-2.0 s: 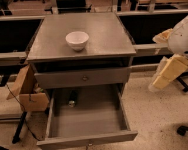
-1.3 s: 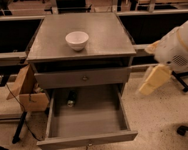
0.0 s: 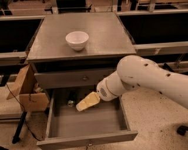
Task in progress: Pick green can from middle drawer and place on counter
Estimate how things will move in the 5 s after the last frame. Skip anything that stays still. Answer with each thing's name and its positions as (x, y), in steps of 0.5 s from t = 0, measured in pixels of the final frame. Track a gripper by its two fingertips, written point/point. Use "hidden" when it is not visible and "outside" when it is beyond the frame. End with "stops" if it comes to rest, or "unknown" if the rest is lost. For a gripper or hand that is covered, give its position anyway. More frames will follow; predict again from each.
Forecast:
robot gripper with yellow fingers: (78, 108)/(99, 89) (77, 108)/(98, 90) (68, 110)/(88, 94) (57, 112)/(76, 99) (49, 113)/(67, 103) (44, 111)/(62, 103) (46, 109)/(65, 101) (50, 102)/(67, 97) (53, 98)/(70, 93) stops

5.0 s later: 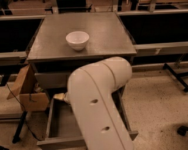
robot gripper with yellow fingers: (54, 97)/(70, 91) (57, 97)/(74, 91) (58, 97)/(75, 92) (59, 97)/(76, 92) (61, 97)/(78, 92) (62, 99)/(78, 94) (62, 102)/(79, 98) (60, 101)/(76, 97) (57, 101)/(74, 96) (56, 100)/(73, 96) (58, 100)/(74, 96)

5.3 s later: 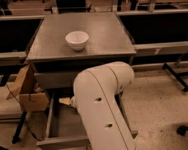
robot gripper with yellow fingers: (59, 100)/(76, 96) (61, 102)/(77, 97) (62, 105)/(77, 99) (62, 105)/(77, 99) (62, 106)/(77, 100) (61, 106)/(77, 100) (61, 106)/(77, 100) (60, 107)/(77, 101) (60, 107)/(76, 100) (62, 106)/(77, 99) (63, 105)/(78, 99)

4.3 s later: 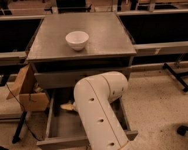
green can: (72, 98) (72, 98) (73, 98) (72, 97) (72, 97) (72, 97) (72, 98) (72, 99) (73, 100) (74, 101) (76, 102)
robot gripper with yellow fingers: (61, 106)/(77, 100) (62, 105)/(77, 99) (66, 102)/(77, 98) (66, 102)/(77, 98) (67, 102)/(76, 98) (67, 102)/(76, 98) (67, 104)/(77, 99) (68, 105)/(78, 99) (69, 106)/(78, 100) (72, 108)/(80, 100) (74, 109)/(82, 101)

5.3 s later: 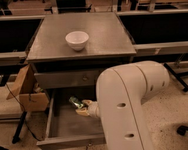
green can: (77, 103) (78, 102) (80, 101) (80, 93) (82, 80) (89, 65) (99, 46) (106, 35) (105, 32) (103, 36) (105, 36)
robot gripper with yellow fingers: (76, 110)/(83, 101) (78, 110)/(84, 99) (80, 109)/(85, 98) (79, 101)/(85, 89) (80, 88)/(88, 77) (84, 73)/(95, 63) (93, 53)/(106, 45) (99, 40)/(113, 34) (99, 35)/(112, 32) (98, 39)/(110, 37) (98, 40)/(111, 38)

